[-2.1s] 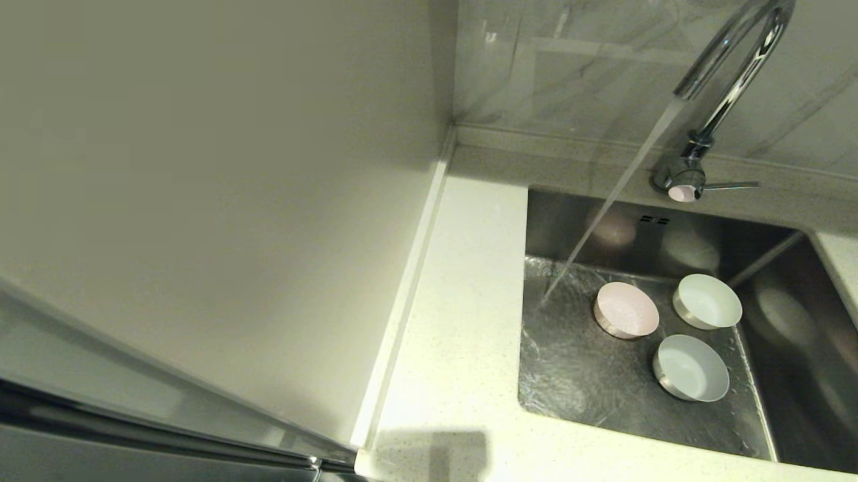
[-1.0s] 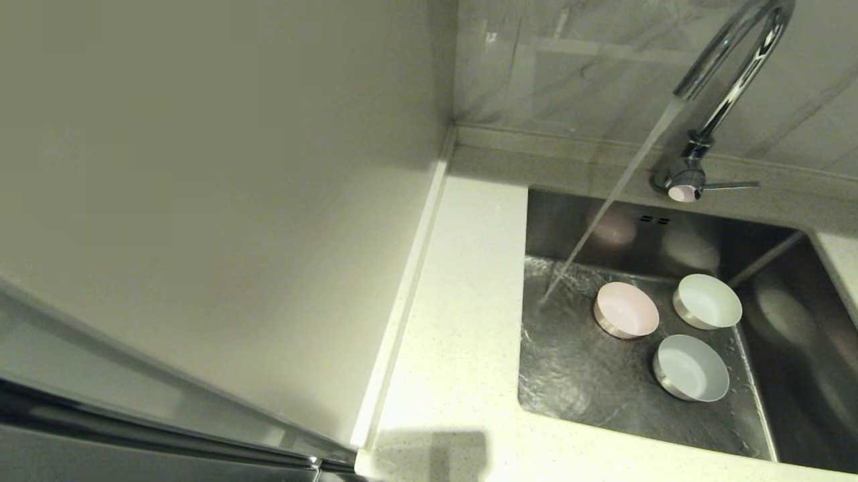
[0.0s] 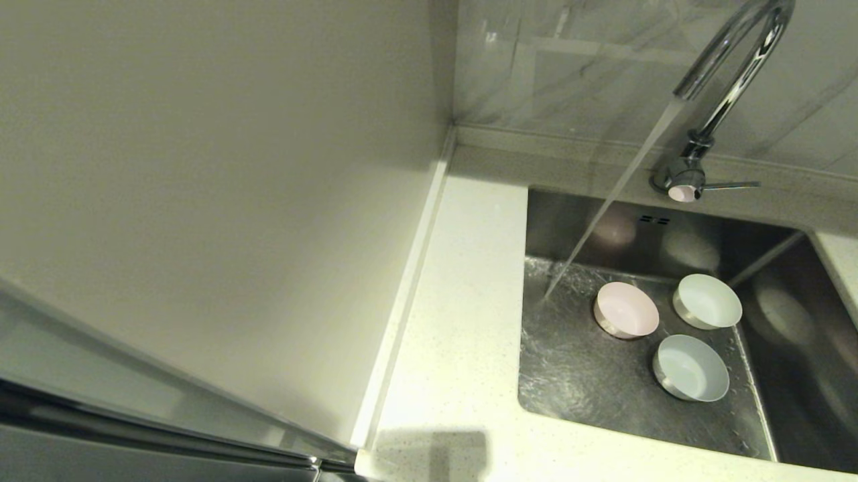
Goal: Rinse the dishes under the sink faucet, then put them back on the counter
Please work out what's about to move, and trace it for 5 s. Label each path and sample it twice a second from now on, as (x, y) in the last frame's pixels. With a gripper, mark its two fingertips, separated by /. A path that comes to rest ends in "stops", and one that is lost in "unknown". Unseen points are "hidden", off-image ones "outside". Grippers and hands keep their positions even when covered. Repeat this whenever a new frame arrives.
robot's right gripper: outside outside outside outside outside outside outside outside outside (819, 175)/(821, 176) (774, 147)/(775, 147)

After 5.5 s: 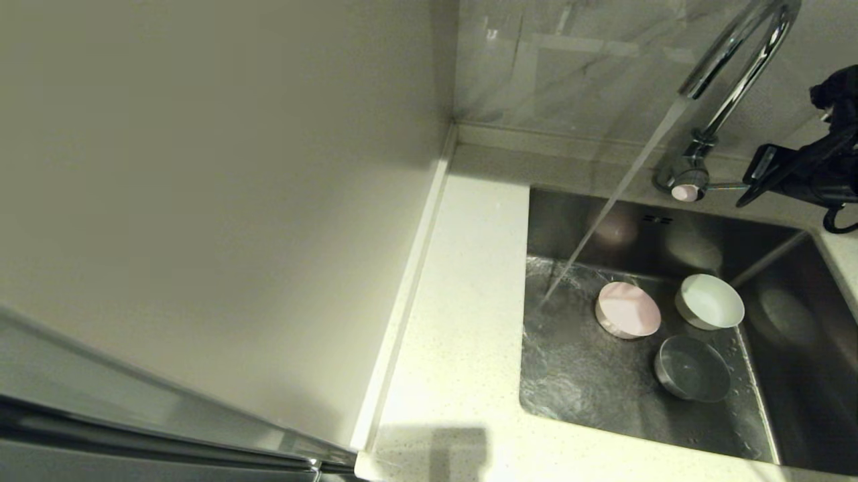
robot's right gripper: (765, 170)/(767, 171) (764, 183)/(766, 183) (761, 162)/(763, 163) (790, 132)/(792, 132) (812, 173)/(814, 173) (768, 192)/(770, 192) (743, 183)/(744, 183) (738, 158)/(740, 158) (745, 175)/(747, 175) (833, 215)/(835, 215) outside

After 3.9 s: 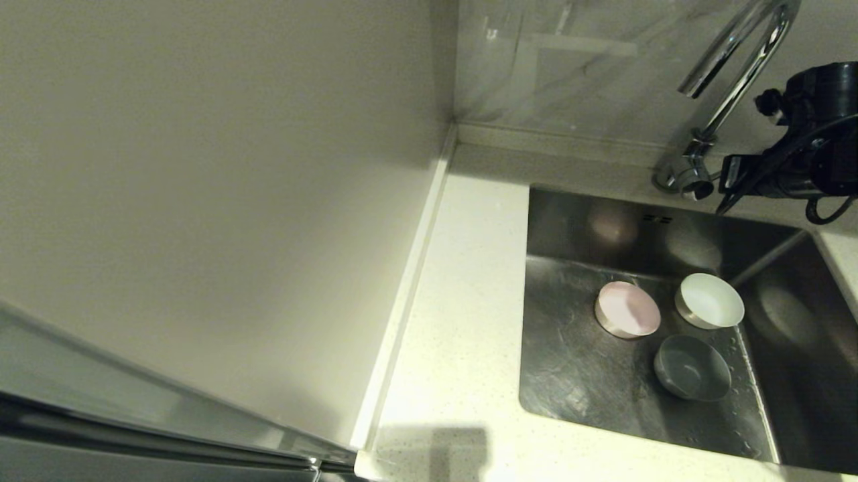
robot's right gripper: (743, 168)/(745, 168) (806, 212)/(809, 212) outside outside (838, 299)/outside (773, 307)/(818, 295) (710, 296)/(751, 282) (680, 300)/(719, 285) (674, 291)/(715, 276) stops

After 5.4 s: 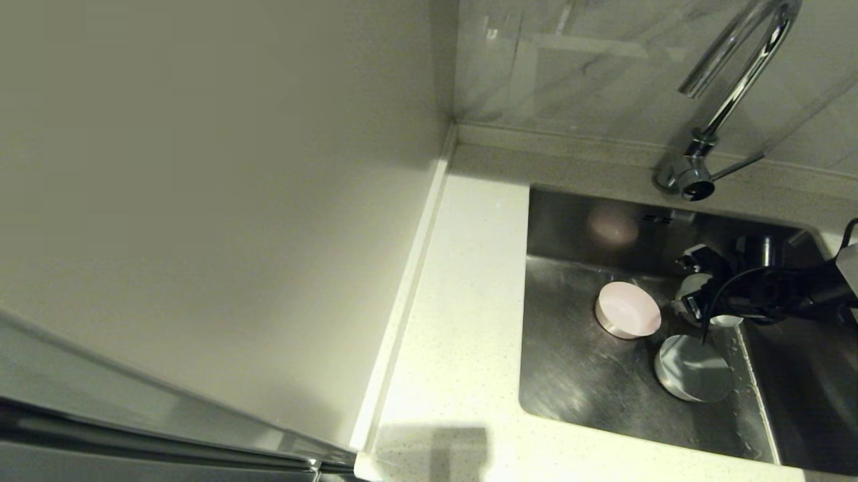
pale green bowl: (711, 301) (721, 297) (757, 294) (789, 296) (789, 283) (794, 306) (804, 363) hidden hidden hidden hidden
robot's right gripper: (679, 291)/(705, 281) (694, 285)/(695, 285) (714, 283)/(715, 282) (762, 290)/(763, 290) (794, 237)/(795, 239) (768, 244)/(768, 246) (796, 295)/(797, 296) outside outside outside outside

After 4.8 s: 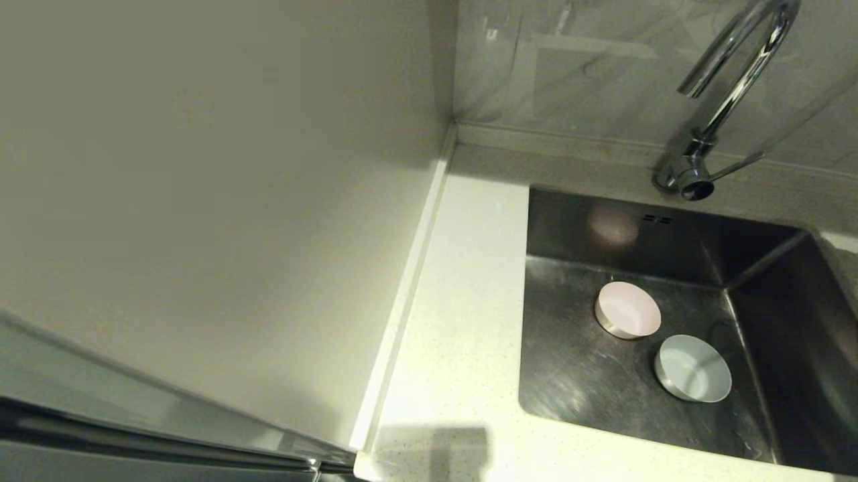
pink bowl: (627, 311) (627, 311) (627, 311) (627, 311) (627, 311) (627, 311) (627, 311) (627, 311) (631, 311) (654, 303) (719, 268)
robot's right gripper: outside outside (847, 233)/outside (748, 269)/(804, 249) (696, 306)/(751, 289) (656, 300)/(708, 287) (648, 300)/(700, 291) (647, 303)/(683, 297) (665, 301)/(666, 301) (683, 288)/(684, 288) (757, 256)/(759, 256)

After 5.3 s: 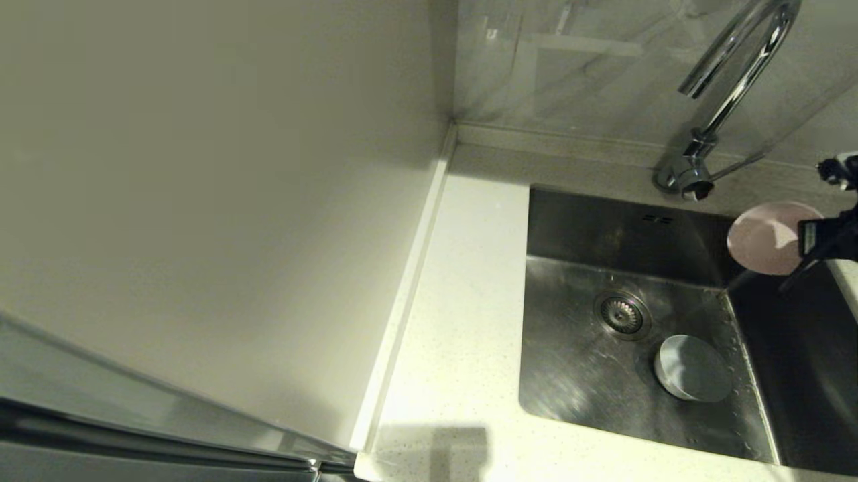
robot's right gripper: (826, 219)/(828, 219) outside outside outside outside outside outside outside outside (763, 284)/(838, 266) (724, 326)/(802, 320)

